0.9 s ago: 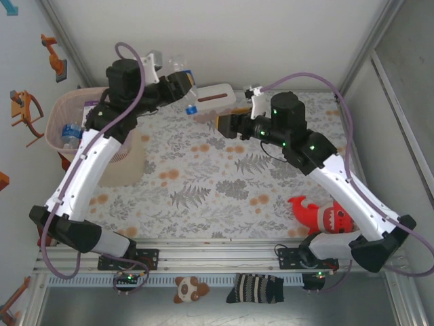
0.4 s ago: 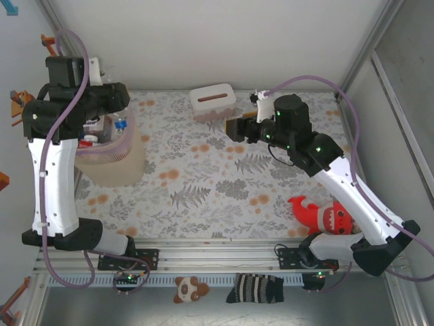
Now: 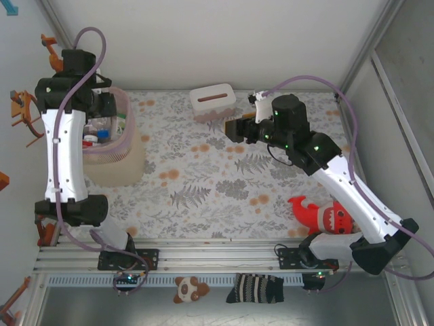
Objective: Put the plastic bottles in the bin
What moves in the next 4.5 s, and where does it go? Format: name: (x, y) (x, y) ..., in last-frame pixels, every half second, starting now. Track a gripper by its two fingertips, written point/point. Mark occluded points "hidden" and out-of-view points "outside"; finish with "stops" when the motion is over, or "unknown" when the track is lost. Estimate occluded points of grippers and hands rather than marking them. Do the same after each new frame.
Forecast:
clear plastic bottle with blue label and cap: (104, 119) (110, 116) (108, 118) (108, 118) (108, 118) (108, 118) (107, 112) (106, 103) (104, 96) (101, 90)
cream bin with pink liner: (96, 135) (96, 135) (96, 135) (96, 135) (96, 135) (96, 135) (97, 129) (97, 122) (97, 115) (95, 109)
robot's left gripper: (92, 108)/(108, 108) (102, 114)/(120, 114) (92, 106)/(117, 105) (129, 103)/(148, 103) (160, 139)/(177, 143) (132, 171)/(157, 169) (104, 176)/(130, 170) (110, 170)/(134, 167) (124, 159)/(146, 158) (126, 152)/(147, 152)
robot's right gripper: (226, 124)/(242, 119) (226, 125)/(243, 120) (226, 125)/(243, 120) (239, 123)/(257, 118) (275, 136)/(303, 136) (296, 161)/(322, 164) (301, 166)/(326, 171) (303, 158)/(328, 163) (297, 154)/(320, 158) (293, 150)/(316, 153)

